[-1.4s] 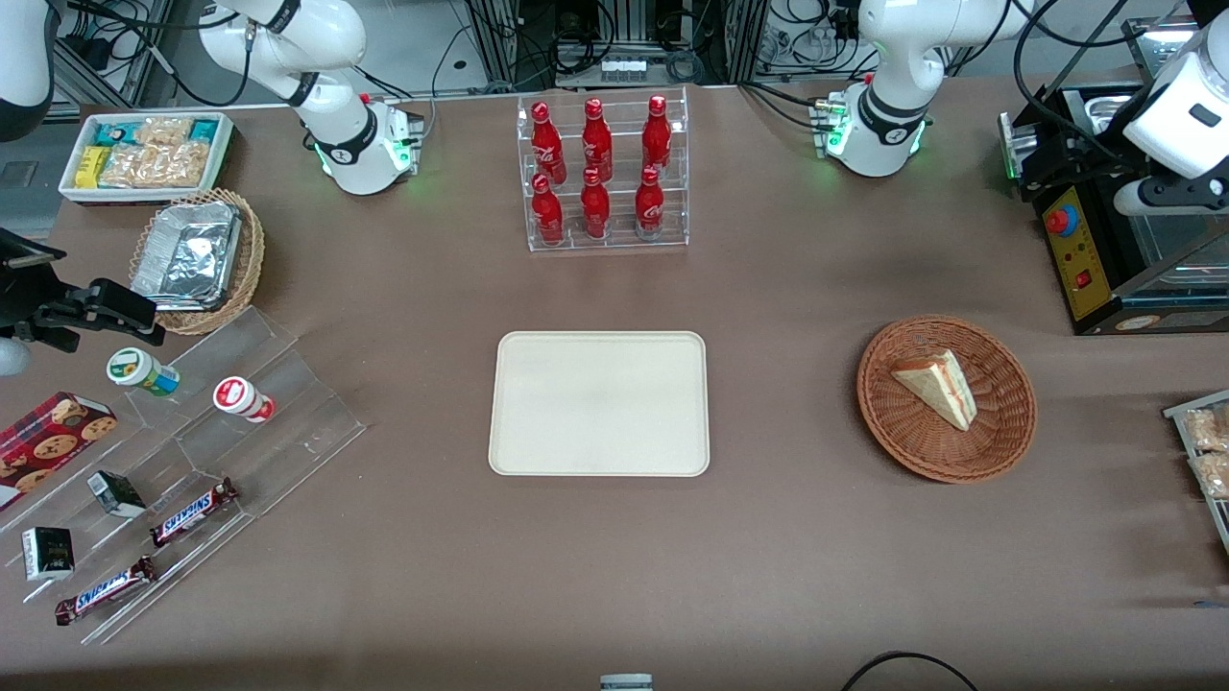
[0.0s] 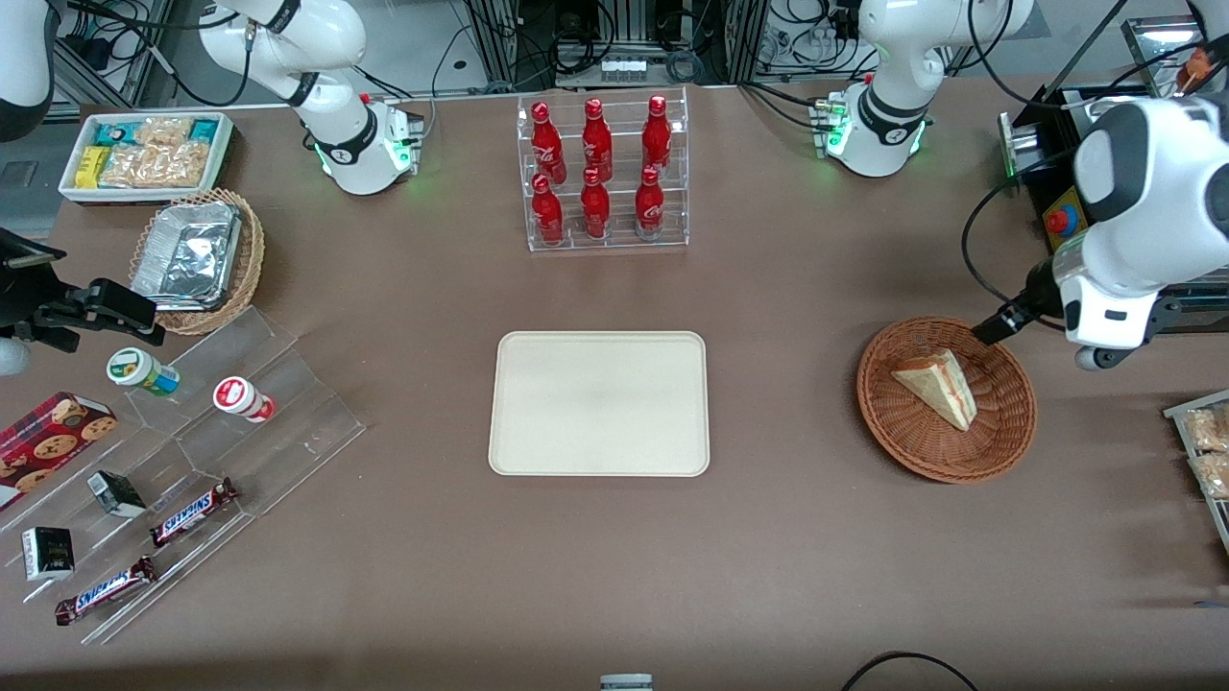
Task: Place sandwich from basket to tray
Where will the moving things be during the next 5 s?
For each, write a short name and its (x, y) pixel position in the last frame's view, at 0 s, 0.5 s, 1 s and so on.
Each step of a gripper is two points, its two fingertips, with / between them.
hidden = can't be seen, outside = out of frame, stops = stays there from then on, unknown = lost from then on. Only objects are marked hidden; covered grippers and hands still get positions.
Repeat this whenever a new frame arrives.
triangular sandwich: (939, 388) (939, 388) (939, 388) (939, 388) (939, 387) (937, 380) (905, 374) (820, 373) (713, 380) (659, 377) (661, 386)
gripper: (979, 334)/(1023, 298) (951, 361)/(986, 323) (935, 372)/(969, 335) (926, 383)/(956, 346) (927, 380)/(944, 359) (933, 371)/(940, 363) (910, 341)/(920, 334) (804, 331)/(816, 326) (703, 347)/(714, 344) (655, 345)/(666, 344) (658, 359)/(668, 358)

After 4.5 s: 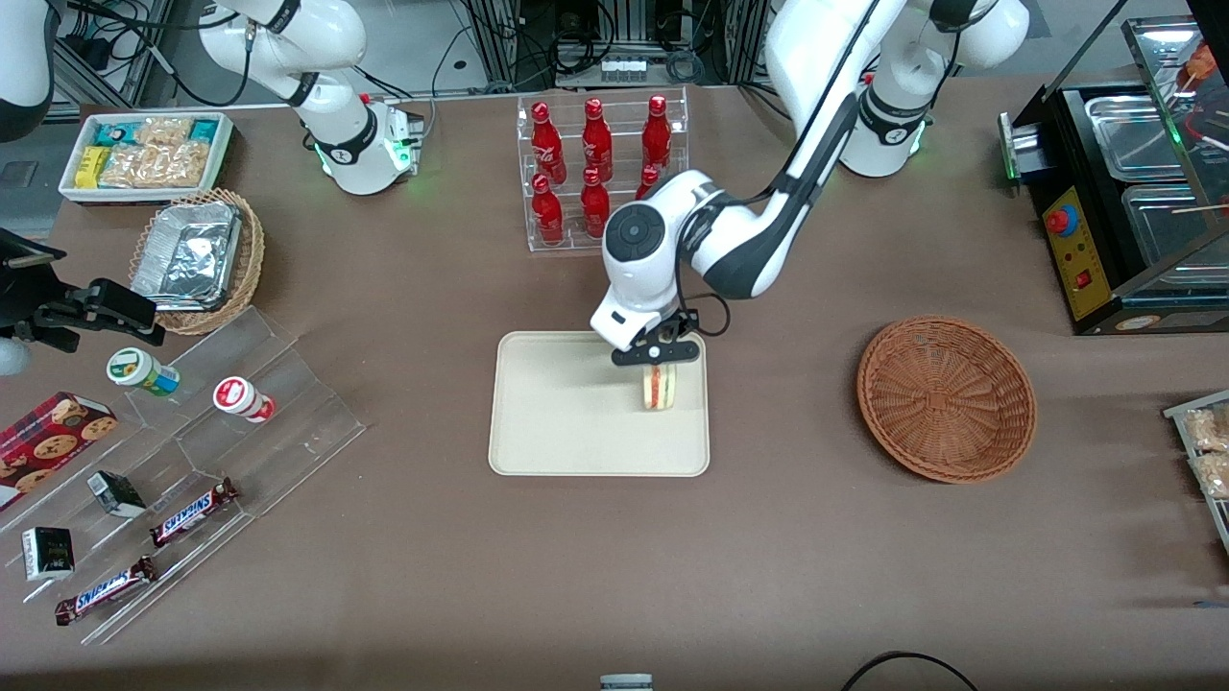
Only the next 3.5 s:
gripper: (656, 344)/(666, 343) (658, 358)/(669, 357) (658, 372)/(667, 371) (648, 377)/(675, 374) (648, 372)/(703, 362) (729, 351)/(792, 329) (853, 304)/(923, 280) (998, 246)/(1073, 228)

